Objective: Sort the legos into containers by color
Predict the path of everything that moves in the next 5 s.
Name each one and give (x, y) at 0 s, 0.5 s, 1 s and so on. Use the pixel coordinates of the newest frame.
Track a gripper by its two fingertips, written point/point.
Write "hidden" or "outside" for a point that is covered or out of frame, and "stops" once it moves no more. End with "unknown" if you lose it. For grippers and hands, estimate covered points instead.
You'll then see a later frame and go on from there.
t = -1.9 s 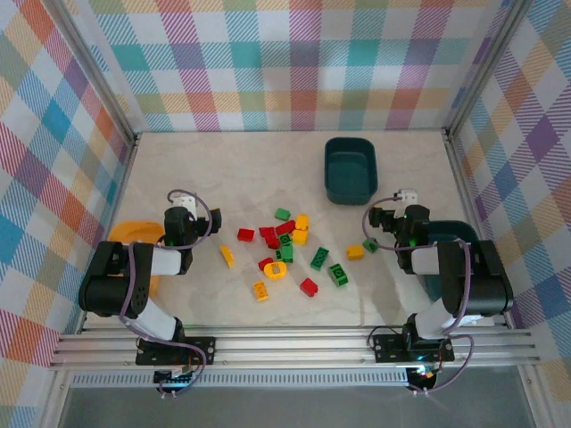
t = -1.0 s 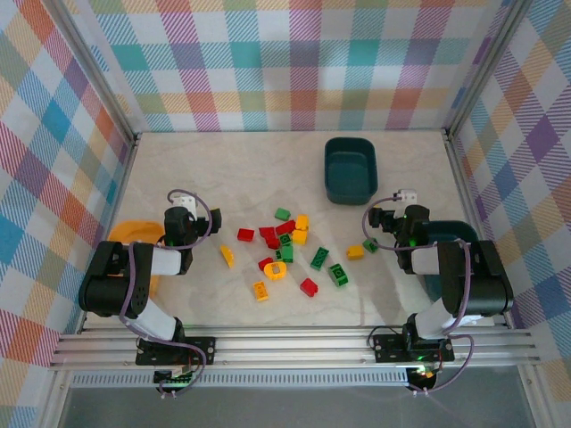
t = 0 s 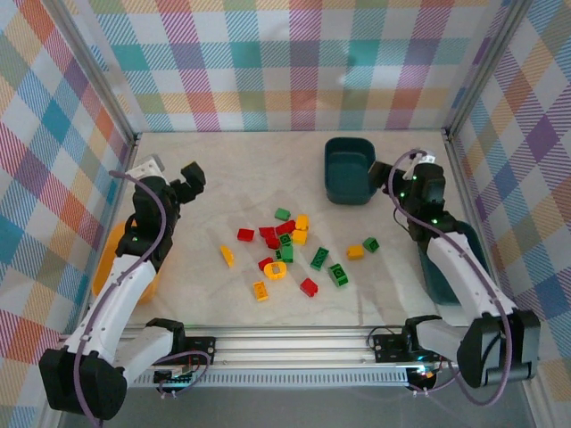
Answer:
orange plastic bin: (129, 262) (130, 262) (134, 263) (153, 267) (170, 235) (213, 191) (222, 190) (230, 190) (237, 189) (236, 187) (232, 179)
dark teal plastic bin: (453, 261) (453, 261) (453, 261) (453, 261) (453, 261) (453, 262) (444, 261) (435, 260) (427, 254) (406, 220) (333, 169)
robot's left gripper: (160, 181)/(190, 166) (140, 247)/(163, 227) (151, 257)/(170, 240) (164, 237)/(168, 234) (183, 204)/(185, 204) (234, 168)/(236, 168) (255, 171)/(269, 168) (223, 181)/(244, 176) (204, 204)/(220, 196) (212, 204)/(216, 202) (212, 198)/(214, 197)
robot's right gripper: (377, 164)/(400, 173) (367, 191)/(386, 201) (368, 192)/(387, 202) (370, 190)/(389, 201) (402, 198)/(425, 214) (413, 223)/(432, 242) (402, 202)/(416, 217) (402, 223)/(417, 235) (405, 231)/(406, 232) (391, 183)/(392, 184) (293, 147)/(294, 147)

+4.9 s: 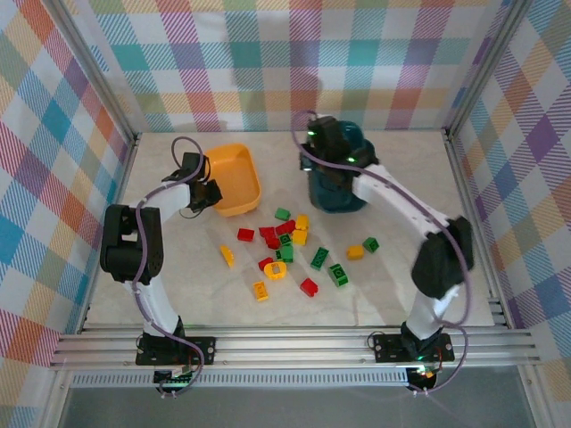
orange plastic bin: (231, 179) (237, 178) (244, 176) (250, 175) (253, 175) stops
dark teal plastic bin: (335, 169) (323, 171) (310, 174) (300, 176) (304, 176) stops
robot's left gripper: (212, 199)/(213, 199) (214, 198)/(215, 197) (219, 198)/(220, 197) (227, 193)/(229, 193) (231, 189)/(232, 189) (228, 191)/(240, 190) (216, 182)/(235, 178) (218, 200)/(236, 194) (248, 236)/(267, 230) (255, 235)/(277, 230) (253, 233)/(275, 229)
robot's right gripper: (311, 149)/(313, 149) (267, 147)/(269, 147) (269, 155)/(276, 155) (281, 145)/(298, 144) (368, 169)/(390, 175) (375, 184)/(392, 190) (378, 187)/(385, 189) (375, 185)/(392, 191) (348, 226)/(365, 228) (348, 256)/(367, 257) (343, 252)/(359, 252)

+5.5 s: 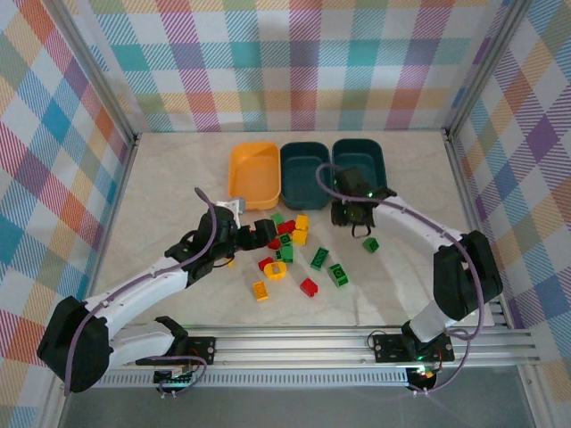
robot's left gripper: (250, 231)/(273, 226) (247, 234)/(271, 224) (257, 234)/(280, 227) (279, 230)/(302, 227) (276, 226)/(299, 221) (269, 228)/(293, 224) (264, 228)/(289, 224) (211, 235)/(235, 217) (208, 251)/(233, 233) (211, 258)/(234, 243) (219, 262)/(231, 256)
robot's right gripper: (340, 216)/(351, 215) (358, 168)/(367, 169) (354, 167)/(373, 169) (370, 229)/(393, 236) (361, 252)/(386, 260) (371, 240)/(392, 245) (375, 238)/(381, 240) (317, 178)/(325, 178) (299, 175)/(310, 174) (306, 182)/(321, 181) (331, 215)/(343, 215)

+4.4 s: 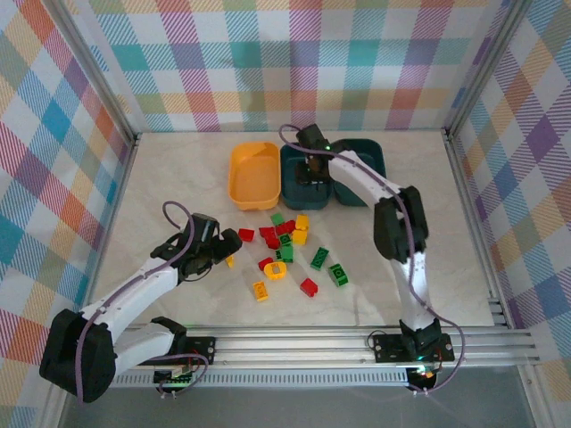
yellow curved brick: (227, 256) hidden hidden hidden (343, 159) (356, 181) (364, 189) (368, 191) stops
robot's left gripper: (210, 258)/(234, 242) (219, 263)/(235, 255) (224, 246)/(228, 244) (237, 238)/(242, 236) (333, 169)/(337, 169) (350, 173)/(362, 174) (326, 179)/(343, 180) (262, 225)/(283, 222) (266, 233)/(276, 232) (265, 217)/(273, 217) (253, 169)/(261, 167)
robot's right gripper: (302, 178)/(317, 177) (330, 217)/(341, 217) (347, 217)/(360, 218) (357, 209)/(370, 212) (387, 221)/(399, 232) (383, 217)/(394, 227) (380, 216)/(392, 227) (365, 220)/(378, 229) stops

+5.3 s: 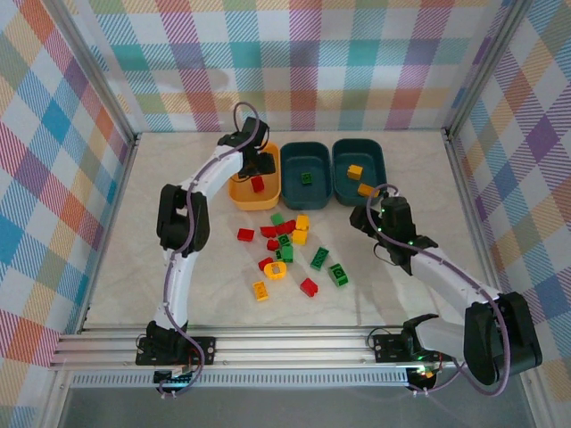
red square brick: (245, 235) (245, 235) hidden hidden (245, 235) (245, 235) hidden hidden hidden (267, 181) (267, 181)
large green brick: (338, 275) (338, 275) hidden hidden hidden hidden (315, 174) stops
robot's left gripper: (250, 172)/(268, 169) (232, 209)/(255, 200) (227, 241)/(250, 231) (225, 242)/(248, 231) (231, 248)/(255, 237) (227, 242)/(251, 236) (234, 232)/(256, 232) (239, 233)/(253, 234) (247, 162)/(261, 159) (257, 166)/(277, 162) (218, 194)/(242, 183)
robot's right gripper: (356, 213)/(374, 221) (327, 249)/(349, 248) (333, 282)/(348, 278) (327, 249)/(335, 247) (308, 176)/(319, 175) (310, 184)/(328, 181) (327, 220)/(345, 219) (328, 221)/(346, 220) (342, 216)/(361, 218) (344, 211)/(369, 214) (279, 244)/(298, 236)

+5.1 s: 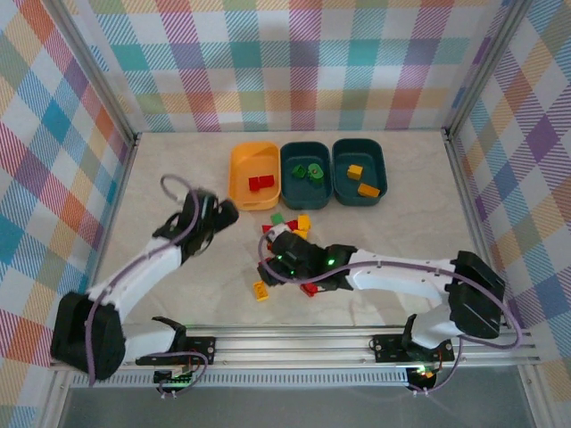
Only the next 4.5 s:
yellow rectangular brick: (260, 291) hidden hidden hidden hidden hidden (350, 186) stops
long green brick: hidden hidden hidden hidden (319, 259) (319, 259) (319, 259) (316, 240) (311, 217) (307, 194)
robot's left gripper: (205, 223)/(229, 209) (189, 263)/(212, 244) (190, 264)/(213, 244) (206, 263)/(227, 244) (252, 250)/(276, 242) (297, 234)/(320, 238) (312, 251)/(330, 261) (316, 255)/(325, 260) (299, 162)/(310, 164) (298, 171)/(314, 171)
robot's right gripper: (265, 266)/(284, 255) (251, 298)/(270, 287) (257, 294)/(265, 289) (268, 244)/(276, 240) (349, 185)/(358, 186) (347, 179)/(367, 183) (361, 221)/(382, 226) (364, 215)/(383, 221) (378, 218)/(396, 227) (377, 216)/(396, 226)

